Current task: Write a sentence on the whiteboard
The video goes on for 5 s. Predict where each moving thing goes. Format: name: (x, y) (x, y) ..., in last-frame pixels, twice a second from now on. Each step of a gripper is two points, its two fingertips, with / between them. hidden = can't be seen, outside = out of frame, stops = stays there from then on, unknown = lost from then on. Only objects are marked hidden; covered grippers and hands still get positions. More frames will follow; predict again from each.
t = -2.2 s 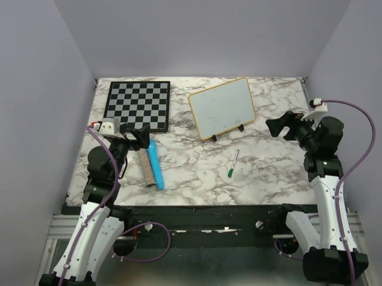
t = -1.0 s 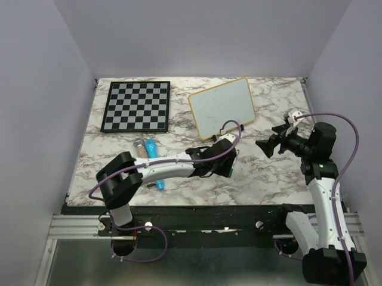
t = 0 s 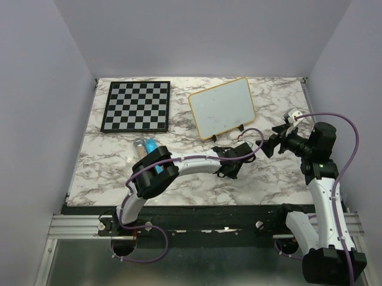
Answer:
green marker cap: hidden hidden hidden hidden hidden hidden (229, 166) (227, 168) (226, 170) (223, 170) (220, 169)
robot's left gripper: (230, 174)/(232, 175) (226, 173)/(226, 173) (218, 170)/(218, 170) (219, 170)/(219, 170) (226, 172)/(226, 172) (228, 172)/(228, 172) (216, 168)/(228, 177) (220, 167)/(229, 176) (229, 175)/(229, 175) (224, 175)/(224, 175) (221, 175)/(221, 175)
robot's right gripper: (257, 141)/(272, 128) (256, 141)/(271, 129) (244, 148)/(252, 147) (238, 151)/(244, 156) (233, 154)/(238, 159) (234, 155)/(235, 157) (235, 151)/(236, 151) (231, 151)/(232, 151) (229, 155)/(229, 155) (232, 156)/(232, 145) (227, 166)/(224, 155)

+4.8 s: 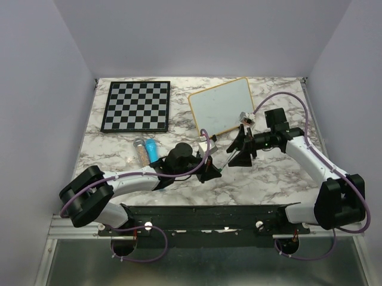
robot's left gripper: (221, 175)/(221, 175) (223, 170)/(223, 170) (227, 169)/(227, 169) (227, 170)/(227, 170) (228, 170)/(228, 170) (228, 172)/(228, 172) (227, 173)/(227, 173) (227, 174)/(227, 174) (225, 174)/(225, 174) stops
robot's right gripper: (228, 164)/(227, 151) (225, 165)/(223, 157) (224, 160)/(223, 157) (224, 160)/(223, 158) (223, 159)/(223, 158) (225, 160)/(223, 156) (224, 159)/(224, 156) (224, 159)/(224, 157) (224, 159)/(223, 156) (224, 161)/(223, 157) (223, 163)/(222, 159)

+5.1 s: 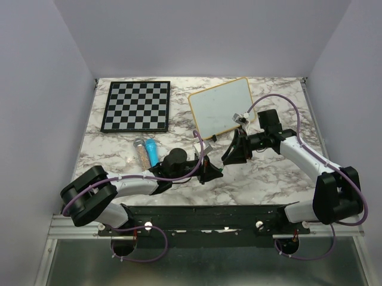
white marker pen: (228, 159) (228, 159) (229, 158) (230, 157) (232, 150) (233, 138) (239, 131) (248, 130) (257, 129) (257, 129) (254, 132)
green marker cap: (221, 170) (221, 169) (223, 169) (224, 168) (222, 169) (218, 171) (214, 175) hidden hidden hidden hidden
robot's left gripper: (222, 174)/(222, 174) (223, 173)/(223, 173) (224, 172)/(224, 172) (226, 172)/(226, 172) (228, 171)/(228, 171) (227, 167)/(227, 167) (207, 175)/(207, 175) (175, 161)/(175, 161) (172, 159)/(172, 159) (169, 159)/(173, 158) (170, 153)/(180, 151)
robot's right gripper: (223, 163)/(221, 159) (223, 163)/(221, 159) (222, 163)/(221, 160) (221, 161)/(221, 159) (221, 159)/(220, 158) (221, 153)/(220, 152) (228, 132)/(229, 130) (244, 129)/(245, 127) stops

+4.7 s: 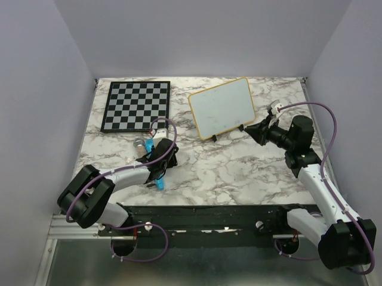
white marker pen: (257, 129) (252, 134) (240, 146) (238, 148) (238, 146) (237, 146) (237, 146) (237, 145) (240, 142) (252, 131) (257, 127)
robot's left gripper: (168, 159)/(175, 158) (175, 151)/(189, 153) (212, 148)/(222, 162) (229, 148)/(235, 158) (236, 154)/(236, 154) (235, 155)/(235, 155) (233, 152)/(233, 152) (233, 153)/(233, 153) (229, 149)/(234, 157) (184, 129)/(199, 136) (187, 129)/(199, 130)
robot's right gripper: (246, 128)/(247, 127) (241, 133)/(242, 131) (230, 145)/(230, 144) (230, 145)/(230, 145) (230, 144)/(230, 143) (229, 147)/(230, 143) (229, 147)/(230, 144) (229, 147)/(229, 145) (229, 146)/(229, 145) (242, 129)/(243, 128) (248, 125)/(250, 124)

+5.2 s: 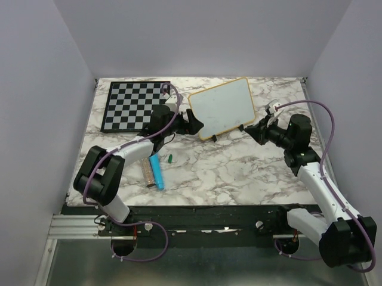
white marker pen: (256, 128) (254, 130) (253, 131) (254, 131) (256, 130) (258, 129) (261, 132) (256, 145) (252, 150) (246, 155) (245, 155)
yellow-framed whiteboard: (222, 108) (222, 108) (222, 108) (223, 104) (224, 97) (226, 89) (229, 112) (237, 144) (236, 150) (238, 155) (239, 156)
robot's left gripper: (189, 123)/(202, 124) (188, 119)/(198, 120) (196, 108)/(200, 108) (200, 105)/(200, 105) (201, 100)/(201, 100) (201, 87)/(201, 87) (203, 111)/(203, 111) (212, 144)/(212, 144) (214, 150)/(214, 150) (216, 156)/(216, 156) (217, 157)/(217, 157)
robot's right gripper: (246, 128)/(247, 127) (243, 132)/(244, 131) (242, 132)/(243, 131) (242, 133)/(243, 132) (244, 132)/(245, 131) (246, 131)/(247, 130) (249, 135)/(250, 133) (247, 148)/(248, 146) (243, 153)/(243, 151) (236, 158)/(237, 157) (235, 158)/(236, 156)

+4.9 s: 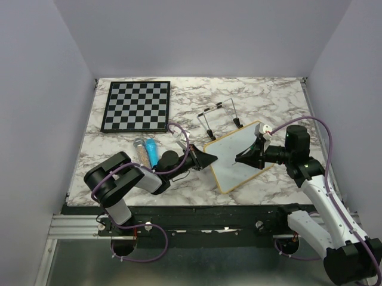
white marker pen: (245, 155) (244, 155) (243, 155) (241, 151) (237, 144) (234, 143) (235, 144) (235, 144) (236, 143) (237, 141) (238, 139)
robot's right gripper: (236, 158)/(236, 156) (235, 158)/(235, 157) (235, 158)/(235, 156) (231, 154)/(232, 153) (224, 147)/(224, 146) (223, 147)/(224, 146) (224, 146)/(225, 144) (224, 147)/(225, 146) (225, 144)/(226, 142) (228, 144)/(229, 143) (228, 140)/(229, 139)

